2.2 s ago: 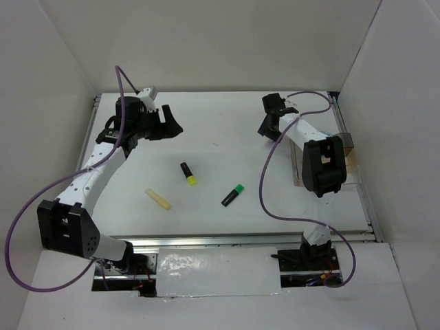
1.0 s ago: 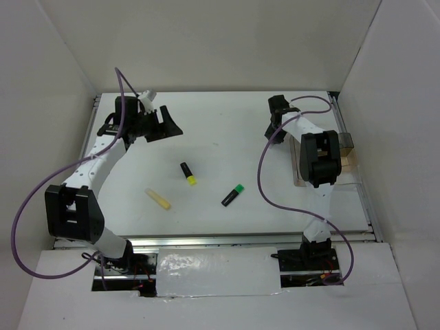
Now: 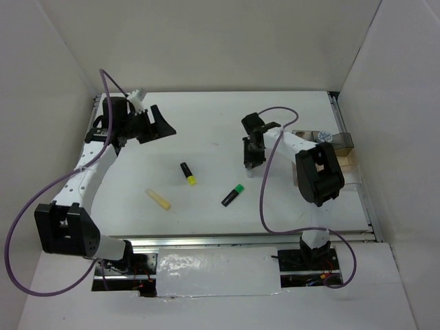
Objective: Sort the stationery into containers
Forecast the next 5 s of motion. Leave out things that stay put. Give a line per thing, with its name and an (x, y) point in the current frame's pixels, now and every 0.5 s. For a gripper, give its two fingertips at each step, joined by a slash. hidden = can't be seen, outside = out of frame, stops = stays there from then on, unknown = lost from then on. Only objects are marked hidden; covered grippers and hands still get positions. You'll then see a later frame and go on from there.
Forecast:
orange-capped translucent highlighter: (249, 166) (251, 170) (254, 169) (266, 163) (281, 156) (288, 153) (288, 153) (288, 153) (288, 153) (288, 153) (284, 154)
robot's left gripper: (161, 136)/(176, 131) (160, 141)/(174, 137) (160, 142)/(174, 138) (159, 141)/(173, 138) (167, 140)/(181, 139) (169, 140)/(183, 140) (169, 142)/(184, 141) (169, 142)/(183, 141) (170, 143)/(185, 142) stops
robot's right gripper: (248, 166)/(252, 167) (251, 176)/(258, 174) (253, 173)/(258, 171) (258, 165)/(261, 163) (292, 133)/(294, 131) (270, 145)/(279, 140) (270, 150)/(284, 146) (271, 153)/(288, 150) (271, 154)/(290, 152) (270, 153)/(290, 151) (267, 155)/(286, 154)

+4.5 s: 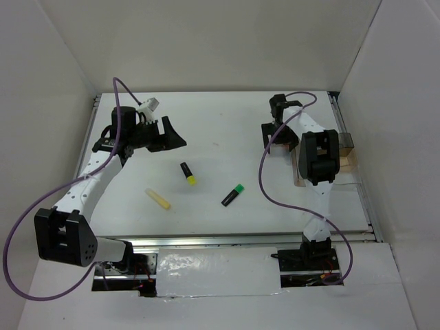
orange-capped translucent highlighter: (288, 153) (284, 154) (271, 156) (270, 150) (300, 144) hidden hidden hidden hidden hidden hidden
robot's right gripper: (271, 153)/(290, 151) (268, 155)/(286, 154) (265, 158)/(274, 156) (268, 159)/(272, 158) (286, 131)/(289, 127) (340, 157)/(343, 153) (347, 153)/(349, 148) (344, 147)/(345, 143) (345, 154)/(345, 149) (340, 155)/(340, 150) (339, 153)/(339, 145)

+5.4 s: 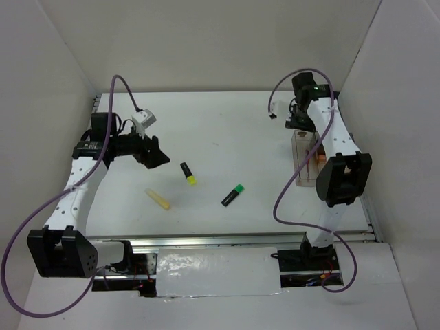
pale yellow highlighter: (157, 199) (157, 199) (157, 199) hidden hidden hidden (182, 138) (182, 138) (182, 138) (200, 137) (265, 133)
robot's left gripper: (158, 147)/(170, 159) (150, 185)/(148, 204) (164, 188)/(158, 204) (166, 195)/(160, 208) (176, 190)/(175, 196) (189, 136)/(191, 141) (183, 123)/(183, 124) (182, 122)/(181, 124) (183, 122)/(182, 124) (180, 120)/(179, 124) (163, 121)/(173, 126)
robot's right gripper: (311, 131)/(313, 124) (279, 142)/(284, 136) (282, 148)/(287, 145) (288, 149)/(293, 146) (285, 150)/(291, 146) (249, 141)/(255, 132) (203, 139)/(205, 133) (185, 140)/(186, 134) (177, 140)/(178, 134) (185, 136)/(186, 133) (281, 141)/(284, 136)

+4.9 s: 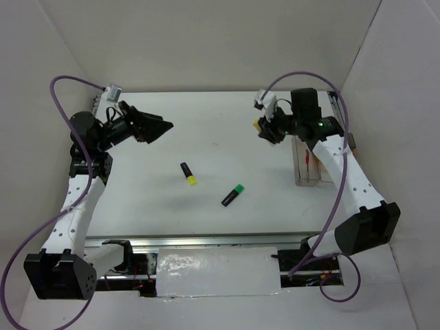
pale yellow highlighter: (265, 133) hidden hidden (331, 161) (332, 162) (332, 162) hidden hidden hidden (332, 162) (332, 162)
black highlighter with green cap: (232, 195) (232, 195) (232, 195) (232, 195) (232, 195) (232, 195) (232, 195) (232, 195) (230, 194) (239, 178) (240, 175)
robot's left gripper: (162, 117)/(172, 122) (164, 126)/(175, 132) (165, 127)/(175, 133) (165, 126)/(175, 133) (169, 130)/(179, 137) (209, 174)/(220, 186) (223, 185)/(234, 198) (225, 192)/(234, 202) (228, 193)/(232, 197) (234, 177)/(238, 181) (235, 176)/(239, 179)
robot's right gripper: (260, 134)/(263, 129) (329, 152)/(331, 146) (337, 156)/(338, 151) (337, 156)/(338, 149) (335, 154)/(337, 144) (302, 134)/(313, 127) (295, 159)/(307, 158) (294, 162)/(304, 165) (287, 173)/(295, 179) (263, 170)/(269, 175) (252, 156)/(259, 161)

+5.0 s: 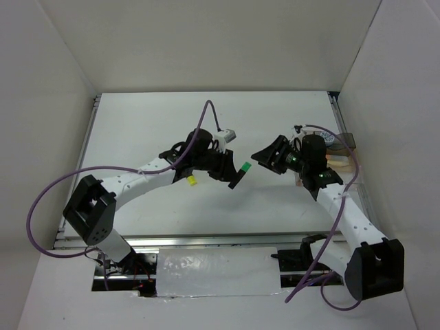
black highlighter with green cap: (240, 175) (240, 173) (240, 170) (245, 165) (254, 158) hidden hidden hidden (333, 181) stops
robot's left gripper: (235, 176)/(240, 179) (236, 174)/(240, 175) (237, 171)/(241, 172) (238, 170)/(242, 171) (206, 148)/(220, 151) (192, 152)/(204, 154) (191, 151)/(203, 154) (178, 144)/(194, 147) (180, 144)/(189, 155) (183, 166)/(177, 180) (189, 159)/(180, 170)
robot's right gripper: (252, 155)/(258, 161) (248, 153)/(255, 159) (246, 157)/(251, 162) (245, 157)/(247, 159) (272, 136)/(274, 136) (325, 161)/(327, 158) (330, 166)/(331, 163) (329, 170)/(329, 168) (328, 173)/(329, 165) (305, 145)/(310, 138) (293, 160)/(298, 154)

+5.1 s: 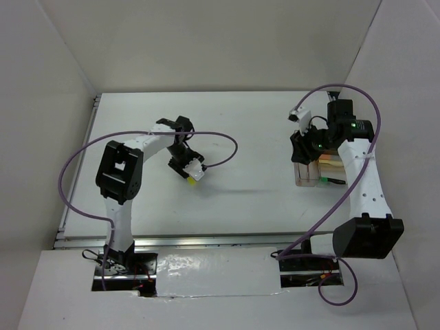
black highlighter with yellow cap: (188, 173) (195, 168) (204, 155) (208, 137) (217, 142) (217, 141) (218, 139) (242, 137) (293, 132) hidden hidden
robot's left gripper: (192, 164)/(182, 174) (189, 170)/(185, 175) (200, 151)/(203, 156) (206, 140)/(212, 140) (214, 146)/(220, 147) (214, 146)/(220, 147) (216, 143)/(222, 143) (201, 140)/(218, 139) (191, 149)/(201, 155) (195, 150)/(203, 157) (196, 149)/(204, 156)
robot's right gripper: (292, 160)/(297, 154) (290, 157)/(295, 151) (275, 142)/(283, 140) (235, 132)/(243, 134) (218, 123)/(226, 126) (218, 125)/(224, 127) (219, 127)/(220, 128) (238, 119)/(240, 119) (308, 144)/(310, 142) (331, 173)/(331, 170) (330, 172)/(330, 170)

